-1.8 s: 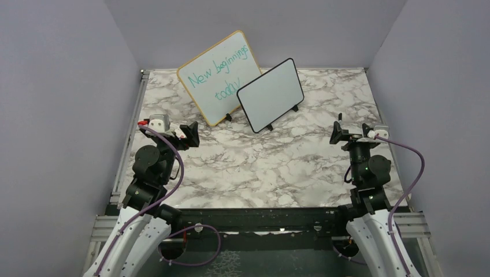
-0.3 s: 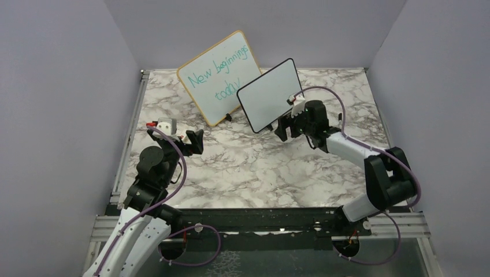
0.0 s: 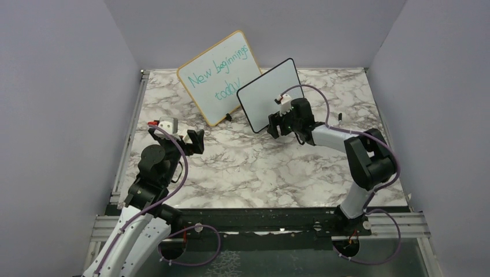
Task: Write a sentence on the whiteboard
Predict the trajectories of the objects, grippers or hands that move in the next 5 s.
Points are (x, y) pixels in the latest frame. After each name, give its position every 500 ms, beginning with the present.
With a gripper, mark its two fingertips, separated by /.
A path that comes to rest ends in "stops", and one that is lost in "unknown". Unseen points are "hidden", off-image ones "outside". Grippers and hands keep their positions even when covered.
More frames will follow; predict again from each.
black-framed whiteboard: (270, 95) (271, 96) (271, 100) (270, 117) (269, 129) (269, 133) stops
robot's right gripper: (267, 131)/(279, 124) (265, 129)/(271, 126) (266, 132)/(268, 131) (262, 151)/(264, 150) (258, 163)/(260, 162) (258, 166)/(261, 166) (258, 167)/(269, 163) (269, 143)/(293, 136) (313, 111)/(338, 113) (338, 111)/(360, 119) (340, 120)/(355, 126)

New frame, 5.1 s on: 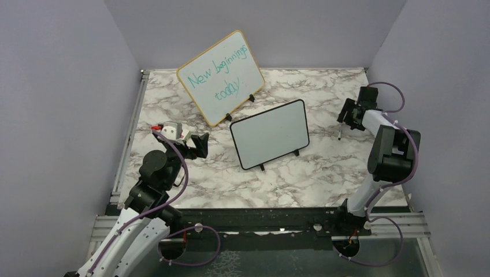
white marker pen: (340, 127) (341, 127) (339, 128) (334, 129) (319, 123) (286, 139) (256, 150) (246, 154) (243, 153) (239, 151) (237, 147)
black marker cap: (340, 116) (341, 117) (339, 118) (336, 118) (319, 109) (280, 125) (246, 138) (233, 143) (229, 144) hidden hidden
robot's left gripper: (182, 129)/(207, 133) (183, 129)/(207, 133) (184, 129)/(208, 133) (187, 129)/(211, 134) (194, 127)/(216, 130) (210, 133)/(229, 133) (221, 138)/(237, 134) (228, 141)/(236, 138) (231, 139)/(231, 139) (226, 138)/(226, 137) (223, 135)/(223, 135)
robot's right gripper: (340, 121)/(353, 126) (339, 125)/(345, 127) (340, 126)/(341, 126) (334, 127)/(335, 127) (319, 121)/(320, 121) (285, 137)/(286, 137) (249, 150)/(250, 149) (238, 150)/(239, 149) (233, 150)/(234, 149) (232, 154)/(239, 148) (244, 150)/(254, 143)

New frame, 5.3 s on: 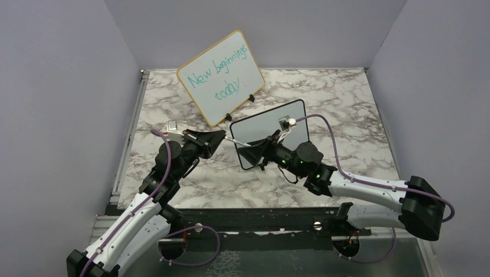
white marker pen: (239, 143) (239, 143) (240, 143) (240, 143) (240, 143) (240, 143) (240, 143) (240, 143) (245, 146) (250, 149) (260, 146)
robot's left gripper: (224, 131)/(224, 131) (225, 132)/(225, 131) (225, 132)/(225, 132) (225, 130)/(225, 130) (225, 131)/(225, 130) (226, 131)/(226, 130) (225, 132)/(225, 131) (225, 132)/(225, 131) (229, 136)/(229, 135) (214, 126)/(214, 126) (211, 135)/(211, 134)
robot's right gripper: (238, 148)/(246, 143) (236, 142)/(241, 139) (235, 144)/(238, 142) (236, 144)/(238, 143) (236, 144)/(239, 143) (235, 144)/(236, 143) (234, 143)/(236, 142) (235, 143)/(236, 143) (242, 147)/(243, 147) (252, 151)/(253, 150) (259, 147)/(260, 147)

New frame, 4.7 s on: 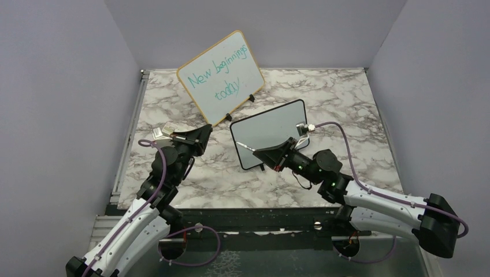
white marker pen: (253, 150) (263, 143) (271, 139) (275, 138) (280, 137) (283, 136) (286, 136) (287, 137) (286, 140) (284, 141) (281, 137)
black marker cap: (211, 129) hidden hidden hidden (214, 159) stops
robot's left gripper: (210, 125)/(210, 125) (209, 140)/(210, 140) (209, 155)/(210, 155) (210, 161)/(210, 161) (207, 159)/(215, 157) (194, 140)/(215, 136) (179, 124)/(204, 123) (182, 124)/(206, 125) (187, 124)/(211, 126) (209, 107)/(229, 114) (228, 109)/(237, 114)
robot's right gripper: (254, 151)/(255, 150) (262, 144)/(264, 143) (277, 140)/(278, 139) (283, 140)/(285, 139) (282, 138)/(284, 137) (281, 131)/(284, 130) (284, 134)/(286, 133) (289, 137)/(291, 136) (286, 140)/(288, 139) (282, 140)/(284, 139) (280, 138)/(282, 136)

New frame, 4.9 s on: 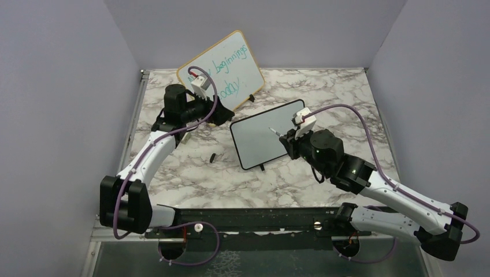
white marker pen: (282, 137) (277, 138) (272, 140) (259, 145) (252, 144) (249, 144) (245, 144) (242, 144) hidden hidden hidden
robot's left gripper: (222, 106)/(234, 112) (236, 116)/(239, 119) (242, 123)/(243, 123) stops
robot's right gripper: (281, 137)/(283, 136) (276, 137)/(278, 136) (271, 140)/(272, 139) (258, 145)/(260, 143) (251, 144)/(253, 143) (246, 147)/(248, 145) (242, 141)/(245, 140) stops

